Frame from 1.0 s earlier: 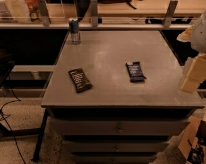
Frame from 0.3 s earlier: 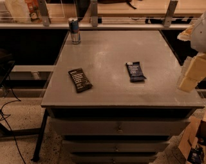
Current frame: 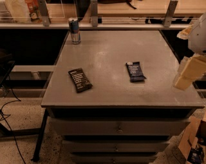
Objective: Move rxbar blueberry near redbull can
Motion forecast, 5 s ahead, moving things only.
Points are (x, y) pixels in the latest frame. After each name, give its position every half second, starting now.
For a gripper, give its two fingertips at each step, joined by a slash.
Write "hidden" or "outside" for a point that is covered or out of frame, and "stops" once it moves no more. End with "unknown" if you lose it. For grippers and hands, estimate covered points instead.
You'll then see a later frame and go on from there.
robot gripper: (178, 36)/(175, 86) (174, 34)/(169, 84) (167, 36)/(163, 82) (161, 42)/(156, 84) (158, 47)/(152, 85) (155, 49)/(149, 85) (151, 54)/(145, 84) (148, 58)/(142, 83) (145, 63)/(140, 82) (141, 70)/(140, 76) (142, 72)/(142, 75)

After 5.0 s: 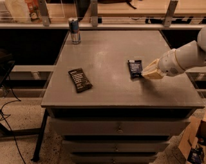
dark blue blueberry RXBAR: (136, 69) (137, 66) (138, 63) (138, 56) (133, 44) (126, 36) (117, 33) (112, 32) (107, 31) (102, 32) (98, 33)
robot gripper: (142, 72)/(142, 75) (144, 63)/(143, 66) (145, 54)/(145, 57) (145, 42)/(145, 45) (139, 29)/(138, 32) (130, 21)/(130, 24) (120, 19)/(120, 21) (115, 18)/(115, 21) (109, 18)/(109, 20) (104, 19)/(104, 21) (99, 20)/(99, 23)

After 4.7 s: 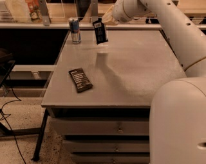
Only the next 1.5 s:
dark blue blueberry RXBAR: (100, 32) (96, 33) (93, 35) (91, 37)
robot gripper: (102, 20)/(102, 22) (97, 21)/(97, 23) (94, 23)/(94, 25) (93, 25)/(93, 27)

